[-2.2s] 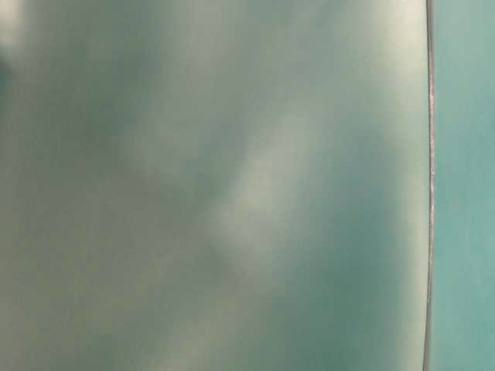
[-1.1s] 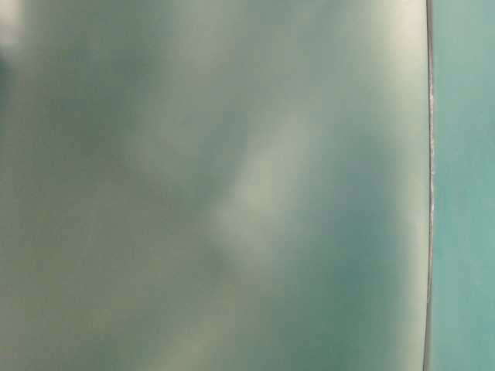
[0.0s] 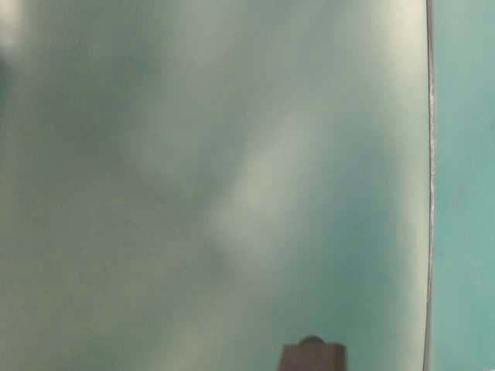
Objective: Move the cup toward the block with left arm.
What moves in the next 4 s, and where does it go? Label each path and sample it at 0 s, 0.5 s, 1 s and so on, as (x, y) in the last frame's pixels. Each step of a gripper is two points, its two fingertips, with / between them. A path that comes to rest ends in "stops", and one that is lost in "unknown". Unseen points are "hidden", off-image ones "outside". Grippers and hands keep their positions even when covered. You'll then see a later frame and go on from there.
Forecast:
orange cup: hidden hidden (469, 190) (444, 140) (425, 74) (422, 36) (420, 17) (419, 14) (418, 12)
black robot gripper: outside outside outside (458, 79)/(449, 99) (459, 48)/(449, 69) (456, 14)/(446, 30) (453, 0)/(443, 10) (451, 0)/(441, 6) (449, 0)/(439, 4)

